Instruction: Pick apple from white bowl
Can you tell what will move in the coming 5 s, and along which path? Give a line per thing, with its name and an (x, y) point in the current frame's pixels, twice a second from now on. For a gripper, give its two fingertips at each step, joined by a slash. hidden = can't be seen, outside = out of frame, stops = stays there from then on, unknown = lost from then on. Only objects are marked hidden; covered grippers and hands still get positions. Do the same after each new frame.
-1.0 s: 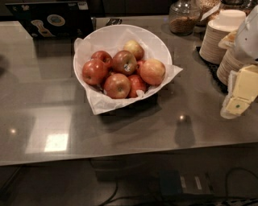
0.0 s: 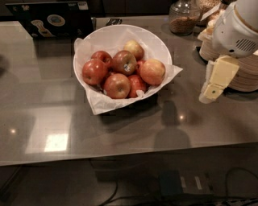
robot gripper: (203, 100)/(199, 37) (195, 96)/(191, 35) (188, 95)/(186, 34) (175, 92)/(176, 35) (159, 85)/(162, 41) (154, 87)/(158, 45) (150, 84)/(155, 51) (148, 81)/(152, 56) (147, 81)/(151, 58) (147, 85)/(151, 61) (146, 86)/(151, 62)

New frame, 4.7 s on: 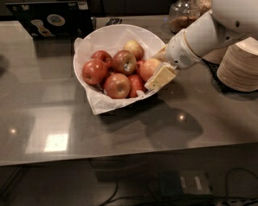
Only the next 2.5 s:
red-yellow apple: (152, 72) (152, 72) (152, 72) (150, 69) (146, 55) (145, 38)
robot gripper: (146, 86)/(151, 62) (146, 86)/(151, 62) (146, 85)/(152, 62) (144, 83)/(150, 60) (140, 70)/(145, 45) (142, 56)/(142, 27)

